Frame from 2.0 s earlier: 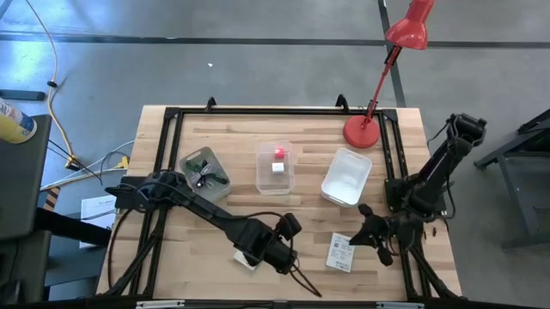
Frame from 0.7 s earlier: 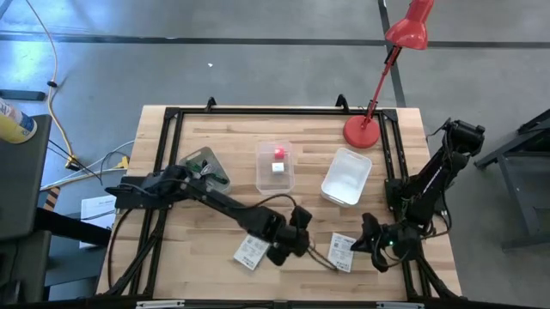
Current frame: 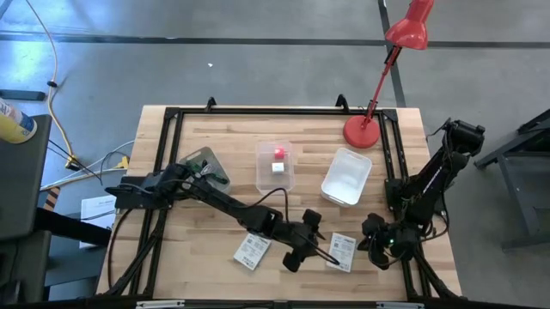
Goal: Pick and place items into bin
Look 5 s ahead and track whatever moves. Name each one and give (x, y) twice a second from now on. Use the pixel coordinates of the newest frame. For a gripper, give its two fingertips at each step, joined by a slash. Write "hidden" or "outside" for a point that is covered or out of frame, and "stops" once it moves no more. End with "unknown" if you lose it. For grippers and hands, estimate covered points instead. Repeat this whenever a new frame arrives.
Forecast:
white labelled plastic packet: (341, 252) (341, 252) (341, 252) (339, 252) (334, 251) (329, 250) (328, 250) (328, 250) (327, 250) (325, 250) (322, 248)
robot's left gripper: (324, 240)/(318, 254) (328, 246)/(323, 259) (327, 245)/(322, 258) (313, 252)/(306, 264) (311, 253)/(304, 264) (313, 252)/(306, 265) (315, 247)/(310, 260) (318, 242)/(315, 256) (316, 247)/(313, 261) (314, 247)/(312, 261) (305, 242)/(302, 255)
robot's right gripper: (358, 249)/(358, 249) (360, 252)/(360, 251) (358, 247)/(358, 247) (352, 253)/(352, 252) (336, 242)/(336, 241) (340, 243)/(340, 242) (339, 245)/(339, 244) (336, 246)/(336, 245) (336, 246)/(336, 245) (336, 246)/(336, 245) (332, 246)/(332, 246)

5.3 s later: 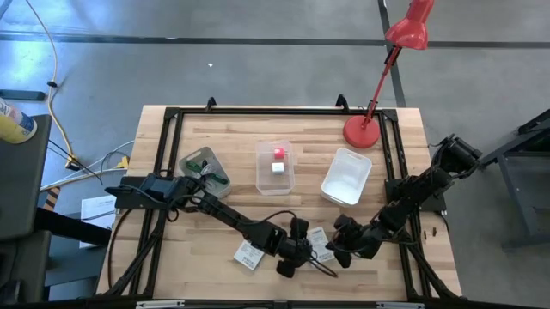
robot's left gripper: (305, 244)/(300, 256) (305, 245)/(300, 257) (308, 242)/(307, 256) (293, 245)/(296, 259) (301, 250)/(304, 263) (304, 239)/(306, 253) (305, 238)/(305, 251) (306, 237)/(306, 250) (305, 236)/(305, 249) (311, 237)/(311, 251) (314, 239)/(314, 253)
robot's right gripper: (326, 248)/(326, 247) (333, 241)/(333, 241) (331, 239)/(331, 239) (333, 240)/(333, 240) (335, 244)/(335, 243) (332, 249)/(332, 248) (333, 245)/(333, 244) (333, 249)/(333, 248) (337, 244)/(338, 240) stops

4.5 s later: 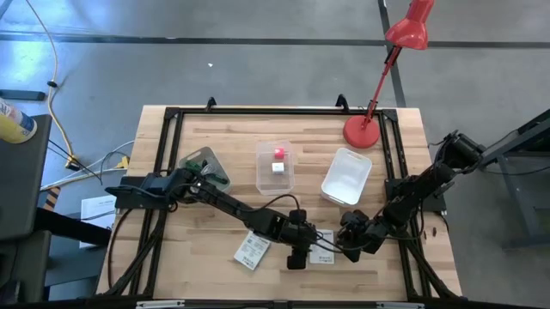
robot's left gripper: (311, 237)/(311, 251) (314, 239)/(314, 253) (313, 242)/(313, 256) (311, 242)/(310, 256) (308, 242)/(307, 256) (310, 244)/(309, 258) (311, 243)/(309, 257) (313, 236)/(312, 250) (315, 236)/(313, 250) (317, 228)/(314, 242) (304, 221)/(302, 235)
robot's right gripper: (337, 243)/(338, 239) (336, 242)/(338, 238) (336, 246)/(339, 241) (333, 248)/(336, 243) (325, 256)/(329, 250) (324, 251)/(326, 249) stops

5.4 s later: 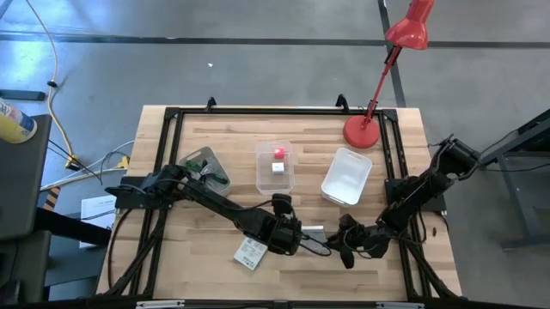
white labelled plastic packet: (312, 240) (311, 239) (313, 239) (314, 238) (320, 229) (336, 207) (345, 188) (349, 177) (350, 170) (350, 169) (347, 173)
robot's left gripper: (291, 212)/(289, 225) (282, 206)/(281, 219) (263, 195)/(264, 207) (258, 192)/(259, 204) (256, 191)/(257, 203) (256, 191)/(257, 202) (256, 191)/(257, 202) stops
robot's right gripper: (323, 245)/(323, 243) (323, 244)/(323, 243) (323, 243)/(323, 242) (322, 243)/(322, 242) (329, 236)/(329, 234) (343, 212)/(344, 211) (352, 194)/(352, 192) (356, 182)/(356, 180) (357, 176)/(357, 174) (357, 175)/(359, 174) (353, 178)/(355, 177)

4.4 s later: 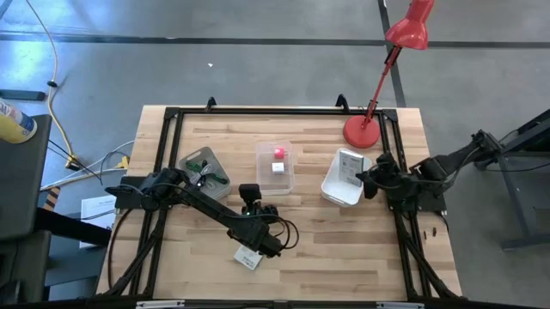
white labelled plastic packet: (351, 168) (348, 173) (345, 176) stops
white labelled plastic packet: (252, 251) (252, 251) (252, 251) (252, 251) (252, 251) (252, 251) (252, 250) (253, 248) (265, 251) (289, 253) (297, 251)
robot's left gripper: (257, 190)/(259, 201) (259, 189)/(261, 200) (259, 189)/(261, 200) (259, 189)/(260, 200) (271, 191)/(269, 203) (260, 211)/(257, 223) (242, 221)/(240, 233) (239, 238)/(233, 250) (253, 240)/(248, 252) (275, 242)/(272, 255) (280, 239)/(277, 253)
robot's right gripper: (357, 174)/(358, 173) (354, 177)/(355, 176) (352, 181)/(356, 179) (344, 180)/(347, 176) (340, 194)/(340, 188) (333, 219)/(332, 213) (323, 243)/(322, 236) (323, 248)/(322, 241) (323, 248)/(321, 242) (328, 256)/(327, 250) (335, 258)/(334, 252)

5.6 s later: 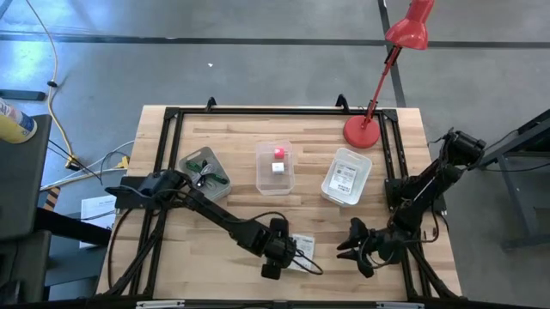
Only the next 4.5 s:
white labelled plastic packet: (301, 253) (294, 251) (295, 245) (312, 249) stops
robot's left gripper: (287, 245)/(284, 258) (293, 248)/(291, 261) (294, 248)/(291, 261) (302, 243)/(299, 257) (308, 246)/(306, 261) (312, 247)/(310, 261) (311, 247)/(310, 261) (308, 247)/(307, 261) stops
robot's right gripper: (337, 257)/(337, 251) (332, 251)/(333, 247) (329, 249)/(330, 245) (327, 255)/(328, 251) (329, 253)/(330, 249) (333, 249)/(335, 245) (331, 254)/(334, 250) (327, 255)/(330, 252) (327, 255)/(329, 252) (324, 251)/(326, 248)

